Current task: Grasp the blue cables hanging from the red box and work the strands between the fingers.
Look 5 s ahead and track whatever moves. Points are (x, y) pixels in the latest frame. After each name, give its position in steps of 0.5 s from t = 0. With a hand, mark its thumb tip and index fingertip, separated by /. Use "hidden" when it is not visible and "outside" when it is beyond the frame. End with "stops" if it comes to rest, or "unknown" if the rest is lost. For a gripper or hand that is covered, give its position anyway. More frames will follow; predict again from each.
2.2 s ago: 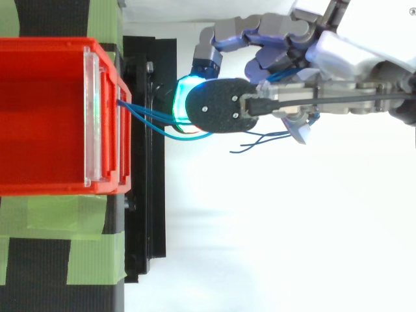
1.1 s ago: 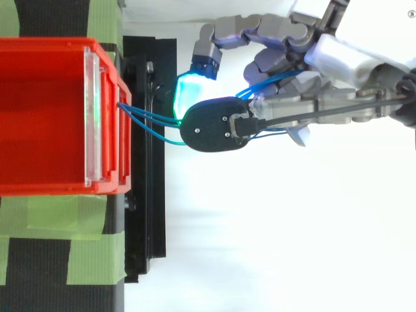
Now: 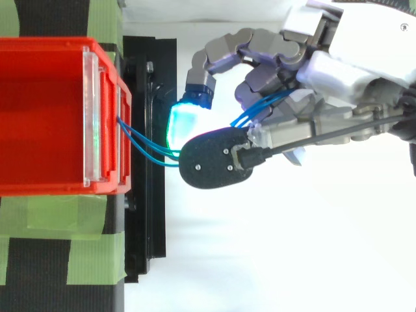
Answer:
blue cables: (203, 144) (203, 152) (203, 153) (204, 154) (205, 156) (205, 157) (205, 158) (204, 158) (203, 161) (197, 177) (195, 188)
robot hand: (183, 162)/(184, 155) (184, 172)/(186, 165) (185, 174)/(187, 165) (188, 175)/(189, 167) (191, 175)/(192, 170) (193, 176)/(194, 172) (191, 179)/(195, 172) (188, 181)/(195, 173) (184, 188)/(193, 177) (180, 208)/(189, 196) (181, 220)/(188, 208)

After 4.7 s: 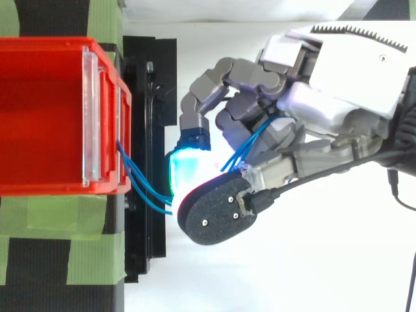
blue cables: (195, 184) (195, 191) (195, 197) (194, 195) (194, 190) (194, 191) (194, 193) (194, 190) (196, 192) (195, 190) (194, 188)
robot hand: (181, 216)/(188, 204) (182, 222)/(188, 211) (179, 231)/(187, 218) (173, 231)/(182, 215) (171, 223)/(178, 206) (172, 227)/(182, 209) (173, 230)/(186, 211) (172, 223)/(182, 205) (185, 225)/(188, 206) (184, 223)/(176, 204) (178, 221)/(168, 198)

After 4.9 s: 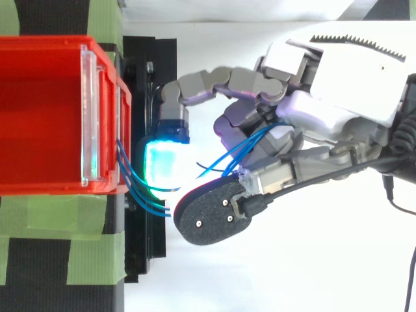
blue cables: (194, 187) (194, 189) (195, 186) (195, 185) (193, 189) (183, 205) (167, 226) (161, 242) (157, 256) (151, 269) (154, 265)
robot hand: (177, 219)/(166, 197) (181, 231)/(176, 202) (188, 221)/(183, 199) (183, 218)/(190, 199) (174, 224)/(190, 205) (157, 248)/(176, 226) (132, 283)/(154, 257) (130, 298)/(150, 280) (132, 308)/(150, 301) (140, 311)/(151, 311) (144, 311)/(157, 307)

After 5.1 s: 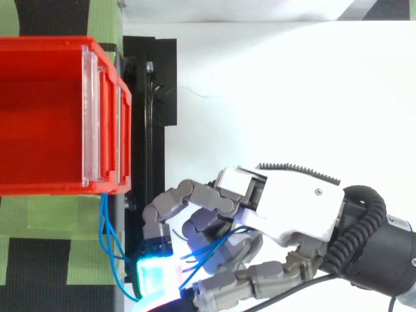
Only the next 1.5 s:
robot's hand: (219, 289) (223, 278) stops

